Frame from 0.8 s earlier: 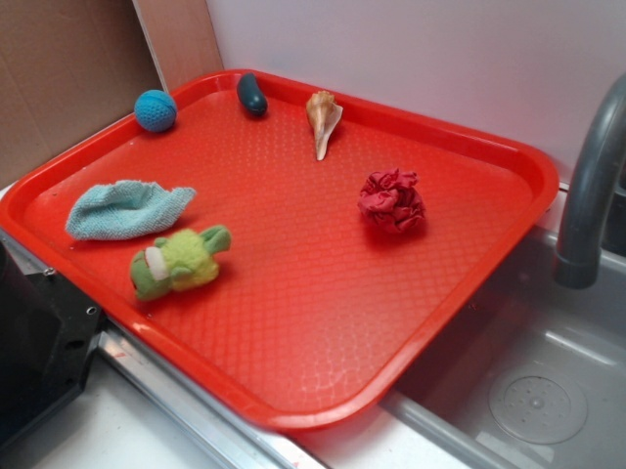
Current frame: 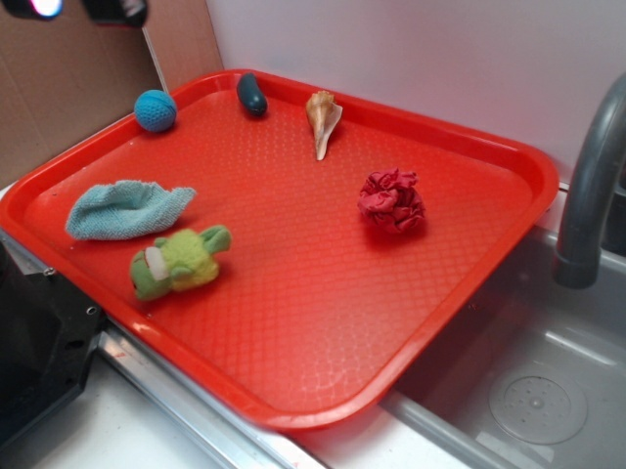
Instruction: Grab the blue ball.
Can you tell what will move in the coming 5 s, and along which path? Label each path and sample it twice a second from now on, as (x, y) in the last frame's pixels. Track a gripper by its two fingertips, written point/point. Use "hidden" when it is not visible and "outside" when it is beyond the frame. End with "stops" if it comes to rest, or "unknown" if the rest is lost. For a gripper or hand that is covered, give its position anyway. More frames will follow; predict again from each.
blue ball: (155, 111) (155, 111) (155, 111) (155, 111) (155, 111) (155, 111) (156, 111) (159, 111) (148, 90) (153, 68) (163, 56)
robot's right gripper: (58, 18)/(128, 23) (95, 40)/(167, 28) (94, 48)/(166, 34) (126, 92)/(189, 72) (139, 105)/(200, 88) (93, 81)/(157, 59) (109, 107)/(169, 88) (143, 117)/(199, 101) (143, 108)/(180, 99) (132, 57)/(166, 52) (147, 38)/(168, 36)

